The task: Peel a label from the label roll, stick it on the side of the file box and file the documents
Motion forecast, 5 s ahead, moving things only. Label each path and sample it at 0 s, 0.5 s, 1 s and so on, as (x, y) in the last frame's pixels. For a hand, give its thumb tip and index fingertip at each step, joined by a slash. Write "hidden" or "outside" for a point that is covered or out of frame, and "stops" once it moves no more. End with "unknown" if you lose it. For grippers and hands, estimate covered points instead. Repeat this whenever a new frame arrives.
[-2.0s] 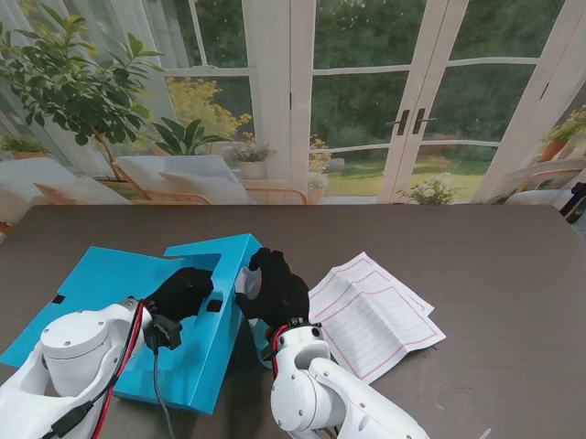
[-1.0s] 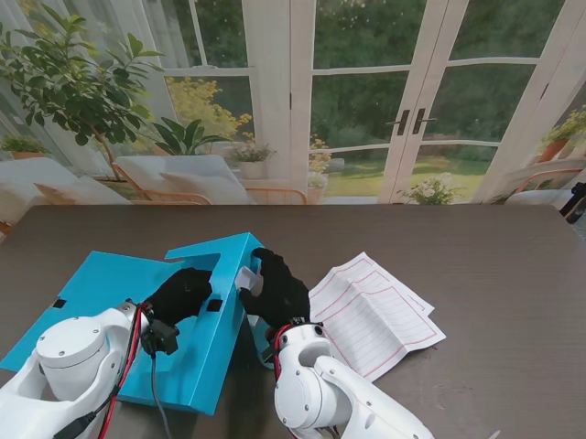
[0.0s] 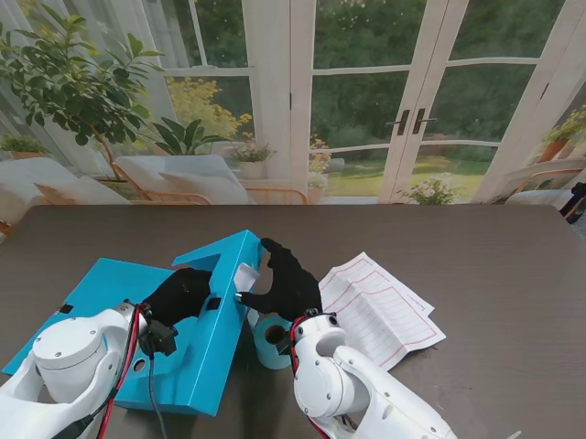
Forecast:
blue file box: (142, 322) (143, 322) (142, 325) (140, 328) (138, 335) (134, 341) (125, 346) (114, 350) (104, 351) (110, 347) (113, 346)
white label: (245, 278) (245, 279) (242, 281) (240, 283) (238, 283) (235, 284) (228, 291) (219, 297) (207, 299) (212, 293) (217, 295)
left hand: (211, 273)/(220, 282) (212, 273)/(220, 283) (211, 276)/(218, 285) (209, 279)/(216, 289) (206, 280)/(213, 292) (202, 283)/(209, 296) (195, 291)/(202, 304) (187, 297)/(194, 311) (178, 298)/(185, 312) (185, 289)/(193, 302) (186, 291)/(193, 306)
right hand: (236, 296)/(262, 241) (244, 284)/(272, 232) (243, 276)/(270, 235) (240, 272)/(266, 238) (243, 273)/(268, 240) (247, 274)/(271, 241) (256, 270)/(280, 236) (265, 267)/(287, 233) (272, 265)/(293, 231) stops

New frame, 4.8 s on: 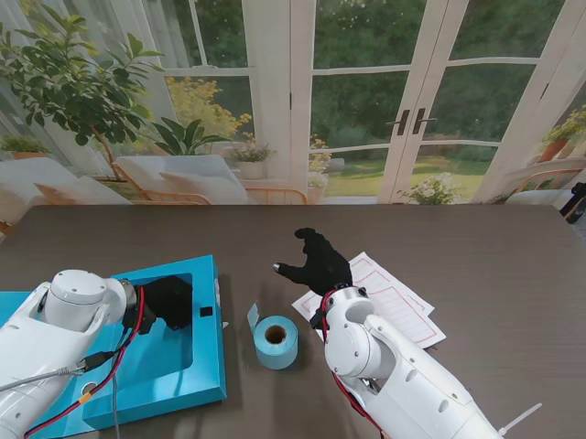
left hand: (190, 286)/(198, 300) (179, 300)/(186, 317) (166, 298)/(174, 304) (167, 276)/(182, 269) (193, 271)/(213, 252) (216, 279)/(236, 255) (221, 283)/(240, 259) (211, 287)/(232, 263) (209, 288)/(229, 266) (206, 290)/(227, 268) (205, 291)/(226, 270)
right hand: (275, 266)/(296, 233) (272, 269)/(293, 235) (282, 272)/(298, 238) (307, 275)/(318, 243) (340, 282)/(345, 249) (381, 300)/(380, 260) (411, 327)/(401, 278) (417, 348)/(400, 294) (413, 348)/(397, 301) (409, 348)/(394, 308) (408, 342)/(395, 310)

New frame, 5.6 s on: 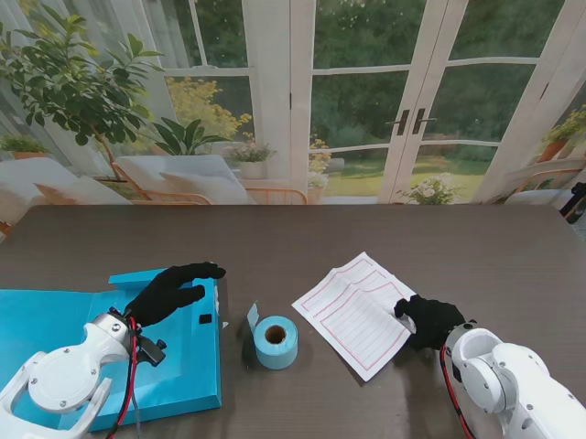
red-lined paper sheet: (363, 322) (364, 321) (364, 318) (366, 316) (368, 316) (370, 314) (370, 311) (369, 310) (368, 309) (370, 314) (372, 317)
right hand: (407, 335)/(396, 312) (408, 331)/(397, 311) (409, 325)/(398, 308) (411, 320)/(400, 306) (413, 314)/(403, 301) (414, 305)/(406, 291) (413, 295)/(407, 281) (407, 292)/(403, 276) (403, 290)/(399, 273) (406, 294)/(398, 279) (410, 301)/(404, 288)

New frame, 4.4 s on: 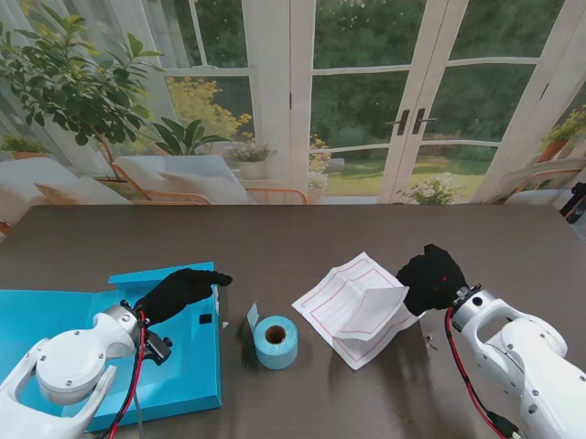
red-lined paper sheet: (370, 313) (372, 317) (372, 316) (375, 312) (374, 301) (364, 288) (355, 275) (336, 272) (316, 280) (309, 287) (307, 297)
left hand: (211, 291)/(232, 280) (212, 292)/(232, 282) (213, 292)/(233, 282) (213, 292)/(233, 282) (216, 290)/(236, 280) (229, 269)/(248, 267) (241, 249)/(260, 254) (253, 241)/(273, 251) (259, 233)/(281, 249) (266, 233)/(285, 251) (273, 235)/(287, 255)
right hand: (406, 293)/(397, 277) (410, 302)/(404, 289) (410, 298)/(403, 285) (411, 293)/(404, 278) (411, 283)/(404, 268) (403, 268)/(395, 251) (395, 254)/(386, 233) (380, 253)/(368, 229) (364, 262)/(349, 236) (358, 268)/(342, 242) (355, 278)/(337, 253)

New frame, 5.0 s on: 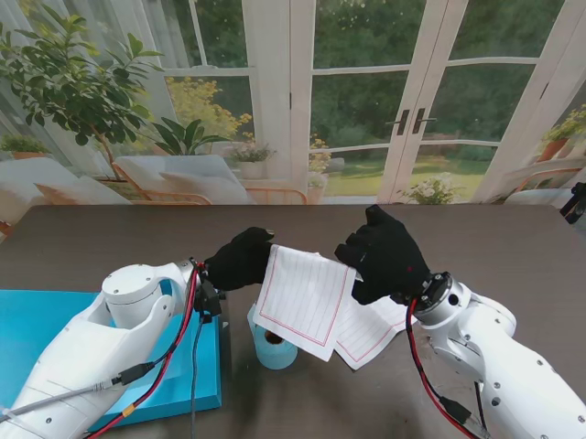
red-lined paper sheet: (307, 297) (309, 299) (312, 300) (313, 300) (309, 296) (302, 292) (294, 288) (274, 281) (236, 282) (190, 301) (154, 325)
left hand: (273, 235)/(287, 255) (281, 245)/(288, 257) (287, 254)/(289, 255) (285, 262)/(289, 249) (283, 266)/(286, 245) (276, 265)/(279, 241) (267, 262)/(269, 240) (244, 257)/(246, 235) (206, 262)/(205, 238) (162, 283)/(158, 258) (129, 313)/(122, 288)
right hand: (355, 278)/(337, 253) (356, 284)/(336, 260) (357, 290)/(336, 265) (357, 295)/(336, 270) (358, 294)/(337, 270) (356, 292)/(334, 259) (352, 290)/(329, 243) (343, 292)/(327, 235) (329, 287)/(322, 241) (321, 282)/(318, 246) (318, 279)/(318, 247)

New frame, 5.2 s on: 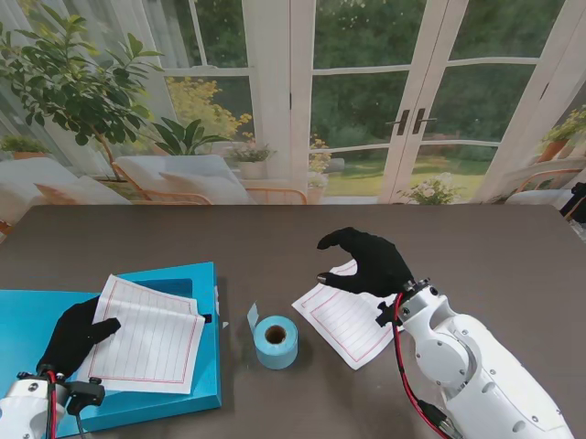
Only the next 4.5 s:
red-lined paper sheet: (144, 334) (132, 350) (131, 349) (139, 342) (146, 338) stops
left hand: (119, 324)/(111, 300) (108, 341)/(97, 324) (108, 346)/(96, 331) (113, 336)/(101, 324) (117, 328)/(104, 321) (118, 329)/(100, 325) (120, 330)/(96, 324) (118, 313)/(96, 305) (144, 282)/(139, 263) (177, 273)/(183, 241)
right hand: (318, 278)/(318, 247) (319, 278)/(320, 248) (320, 279)/(322, 250) (321, 280)/(323, 252) (322, 280)/(324, 252) (322, 281)/(324, 254) (323, 284)/(324, 255) (328, 284)/(330, 257) (345, 289)/(347, 263) (363, 298)/(365, 268)

